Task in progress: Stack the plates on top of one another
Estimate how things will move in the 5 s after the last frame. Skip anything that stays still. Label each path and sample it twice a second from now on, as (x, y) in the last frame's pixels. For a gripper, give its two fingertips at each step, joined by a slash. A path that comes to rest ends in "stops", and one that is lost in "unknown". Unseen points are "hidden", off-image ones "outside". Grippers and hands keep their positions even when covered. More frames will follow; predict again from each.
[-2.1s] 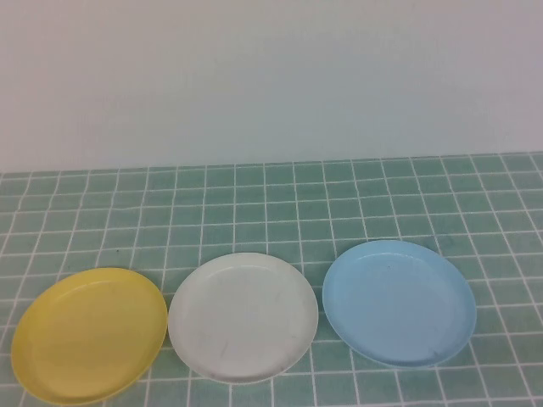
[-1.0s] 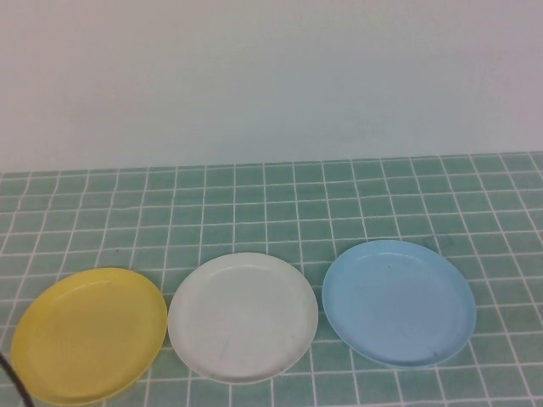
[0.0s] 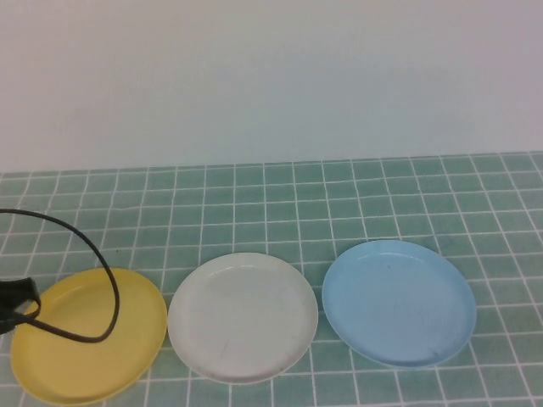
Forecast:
yellow plate: (89, 336) (90, 336) (92, 332) (97, 298) (152, 247) (242, 307) (249, 315) stops
robot's left gripper: outside outside/(14, 333) (2, 344)/(5, 343) outside (89, 229)/(89, 229) (154, 271)/(161, 272) (132, 250)/(145, 250) (9, 205)/(10, 205) outside outside outside
robot's right gripper: outside outside outside outside outside outside outside (521, 308)/outside (451, 311)/(476, 311) (449, 301)/(473, 301) (447, 273)/(471, 273)

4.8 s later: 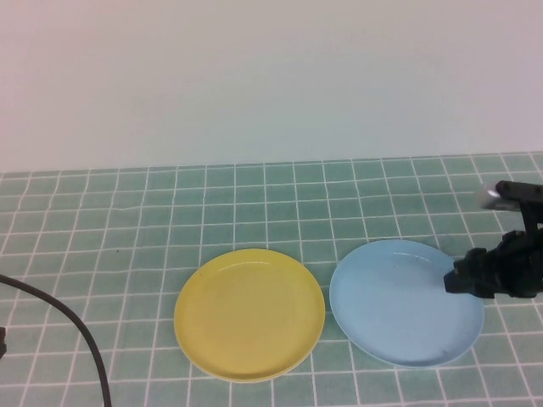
blue plate: (406, 304) (407, 305) (407, 306) (407, 263) (318, 266) (257, 296) (251, 308) (248, 312) stops
robot's right gripper: (451, 290)/(475, 289) (461, 278)/(487, 276) (464, 305)/(481, 303) (474, 269)/(475, 269) (376, 196)/(377, 196) (309, 264)/(309, 264) (304, 258)/(313, 253) (304, 231)/(307, 229) (329, 112)/(330, 112) (380, 130)/(380, 130) outside

